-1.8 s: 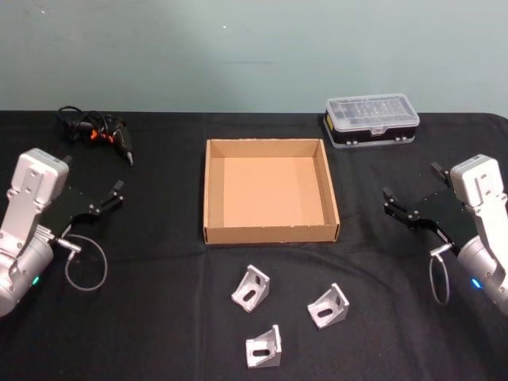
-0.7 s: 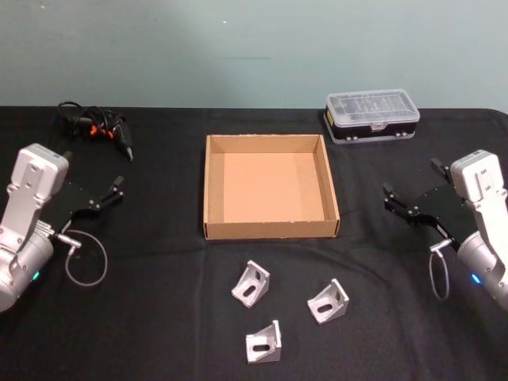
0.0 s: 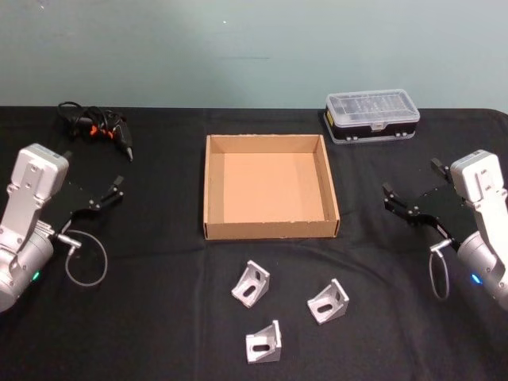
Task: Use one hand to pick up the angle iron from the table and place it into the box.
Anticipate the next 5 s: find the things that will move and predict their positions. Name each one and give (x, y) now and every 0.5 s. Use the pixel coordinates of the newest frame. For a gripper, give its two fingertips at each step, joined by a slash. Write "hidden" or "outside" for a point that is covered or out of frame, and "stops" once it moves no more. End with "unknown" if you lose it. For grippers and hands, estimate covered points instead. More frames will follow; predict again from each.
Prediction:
silver angle bracket: (329, 303) (329, 303) (329, 303) (329, 303) (329, 303) (329, 303) (329, 303) (329, 303) (325, 309) (320, 314) (320, 296)
robot's right gripper: (388, 189)/(433, 165) (387, 185)/(433, 162) (387, 171)/(435, 146) (351, 205)/(394, 181) (325, 258)/(363, 235) (320, 288)/(356, 265) (310, 303)/(346, 280) (311, 312)/(347, 287) (316, 307)/(340, 289) (322, 301)/(328, 296) (326, 294)/(330, 291)

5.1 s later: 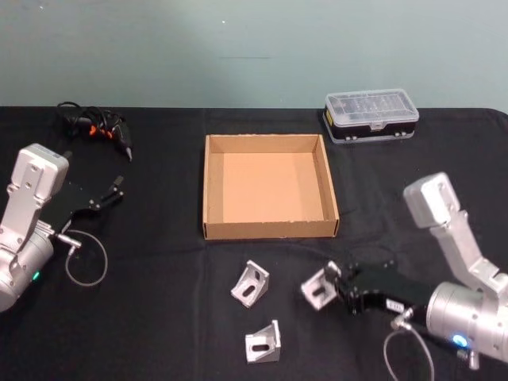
silver angle bracket: (321, 286) (313, 198) (298, 175) (298, 182) (297, 191) (295, 198) stops
robot's right gripper: (329, 281)/(332, 279) (323, 189)/(327, 186) (305, 164)/(309, 162) (309, 170)/(313, 169) (302, 178)/(306, 176) (294, 175)/(311, 167) (289, 179)/(324, 159) (284, 225)/(316, 188) (304, 325)/(315, 273) (302, 365)/(306, 308) (288, 367)/(292, 312)

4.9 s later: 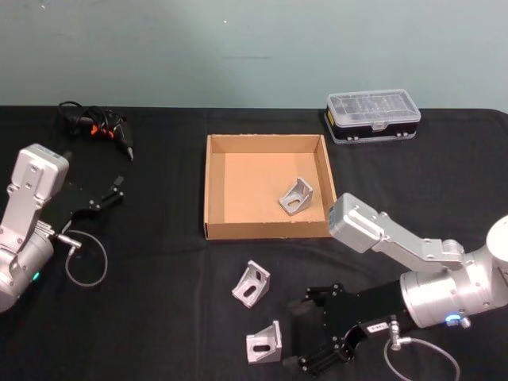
silver angle bracket: (264, 345) (264, 345) (264, 345) (264, 345) (264, 345) (263, 295) (262, 240) (262, 180) (256, 192) (249, 204) (247, 206)
robot's right gripper: (291, 366)/(294, 310) (278, 368)/(281, 314) (273, 370)/(275, 317) (269, 366)/(273, 314) (268, 357)/(270, 323) (267, 351)/(269, 326) (266, 235)/(277, 214) (260, 180)/(275, 165) (253, 194)/(267, 181) (249, 202)/(266, 186) (244, 198)/(275, 170)

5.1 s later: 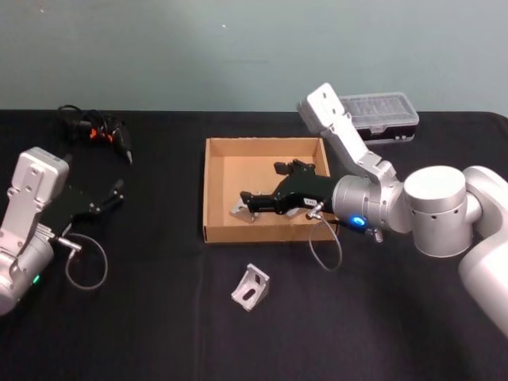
silver angle bracket: (252, 286) (252, 286) (252, 286) (252, 286) (252, 286) (251, 287) (251, 288) (250, 290) (259, 246) (268, 201) (277, 157)
robot's right gripper: (245, 196)/(277, 168) (247, 201)/(281, 167) (244, 256)/(277, 220) (242, 284)/(273, 249) (238, 289)/(269, 255) (239, 291)/(265, 260) (249, 286)/(261, 271) (257, 280)/(260, 276) (266, 225)/(269, 221) (293, 166)/(297, 163) (285, 148)/(289, 146)

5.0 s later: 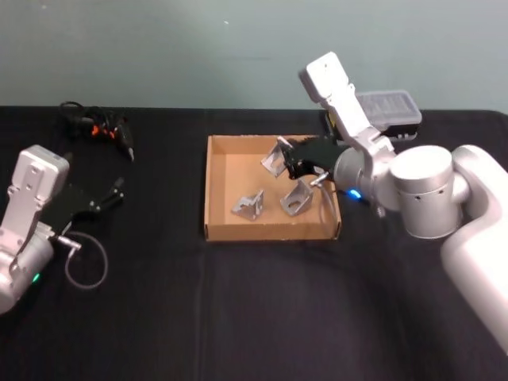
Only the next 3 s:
silver angle bracket: (277, 157) (275, 171) (273, 185) stops
robot's right gripper: (285, 148)/(289, 146) (277, 163)/(280, 160) (278, 171)/(282, 168) (271, 167)/(289, 154) (278, 157)/(315, 128) (321, 176)/(366, 148) (330, 184)/(375, 157)

